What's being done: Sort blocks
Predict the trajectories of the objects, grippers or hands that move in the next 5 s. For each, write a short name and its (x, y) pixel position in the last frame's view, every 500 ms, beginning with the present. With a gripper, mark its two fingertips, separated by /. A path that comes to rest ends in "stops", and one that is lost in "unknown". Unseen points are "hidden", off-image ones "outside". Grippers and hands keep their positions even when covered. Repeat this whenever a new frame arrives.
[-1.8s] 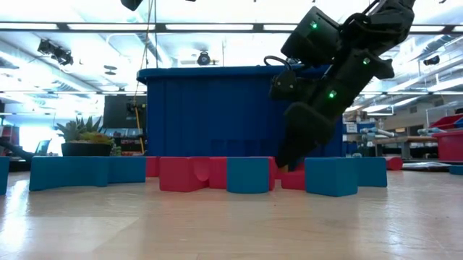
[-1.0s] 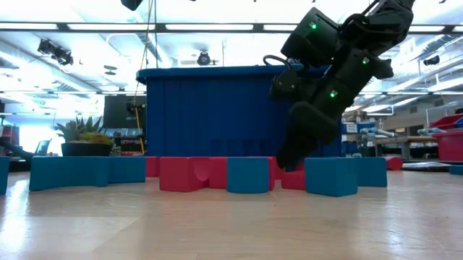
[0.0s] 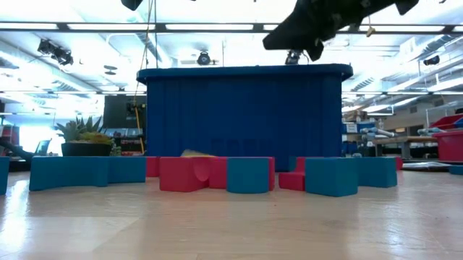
yellow block: (198, 160) (192, 162) (186, 165) hidden hidden hidden hidden (245, 26) (233, 34) (214, 52) hidden
left gripper: (134, 10)/(131, 9) (150, 64)/(146, 61) (166, 118)/(161, 113) (178, 147)/(172, 141) (185, 165)/(178, 159) (181, 172)/(178, 168) (208, 115)/(203, 110) (235, 58)/(229, 52) (234, 42)/(227, 35) (220, 55)/(210, 51) (211, 62)/(200, 61)
right gripper: (263, 42)/(265, 48) (260, 45)/(263, 54) (257, 48)/(260, 61) (258, 46)/(260, 60) (260, 44)/(261, 58) (260, 43)/(261, 57) (269, 26)/(268, 43) (277, 10)/(274, 29) (280, 1)/(275, 21) stops

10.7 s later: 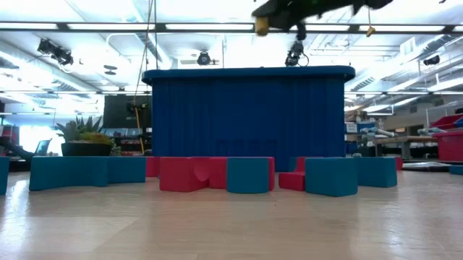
right gripper: (252, 14)/(261, 23) outside outside outside outside outside outside outside outside outside (456, 42)/(442, 57)

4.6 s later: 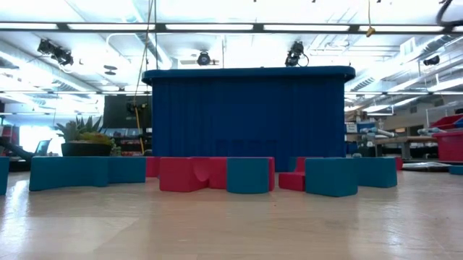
yellow block: hidden (454, 52) (310, 1) (263, 6) (234, 52) hidden hidden hidden hidden hidden hidden
left gripper: outside outside outside outside outside outside outside outside outside (130, 79)/(123, 77) (124, 148)/(120, 145)
right gripper: outside (456, 42)/(442, 57) (307, 0)/(297, 5) (264, 2)/(256, 13) (224, 49)/(229, 56) (228, 28)/(232, 39) (231, 6)/(234, 22) outside outside (268, 23)/(263, 42) (269, 24)/(263, 43)

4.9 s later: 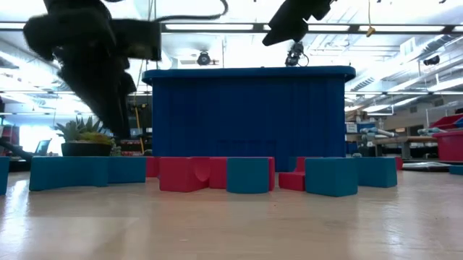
blue rectangular block: (123, 170) (117, 170) (152, 117) (186, 63) hidden hidden hidden hidden hidden hidden hidden
blue arch block: (69, 173) (42, 173) (40, 173) (38, 173) (38, 173) (38, 173) (38, 173) (38, 173) (26, 173) (34, 157) (140, 58)
left gripper: (125, 139)/(120, 137) (122, 184)/(117, 178) (156, 127)/(150, 122) (191, 70)/(182, 66) (206, 49)/(198, 48) (191, 40)/(185, 39) (145, 44)/(142, 40) (84, 100)/(66, 92) (25, 172)/(32, 165) (29, 170)/(37, 163) (139, 63)/(136, 57)

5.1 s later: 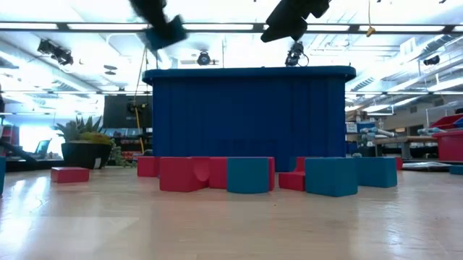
blue arch block: (166, 34) (204, 43) hidden hidden hidden hidden hidden hidden hidden hidden hidden
small blue block: (1, 176) (1, 176) (1, 176) (1, 176) (1, 176) (1, 176) (1, 176) hidden hidden hidden (198, 30)
left gripper: (165, 38)/(160, 31) (205, 49)/(200, 43) (208, 66)/(203, 64) (196, 37)/(193, 34) (144, 10)/(141, 8) (63, 52)/(64, 43) (0, 133)/(4, 130) (0, 168)/(0, 163) (0, 192)/(0, 188) (116, 96)/(112, 91) (200, 35)/(195, 31)
right gripper: (265, 21)/(260, 40) (265, 20)/(260, 39) (265, 20)/(260, 38) (265, 20)/(260, 38) (265, 21)/(260, 38) (267, 19)/(261, 37) (270, 12)/(263, 31) stops

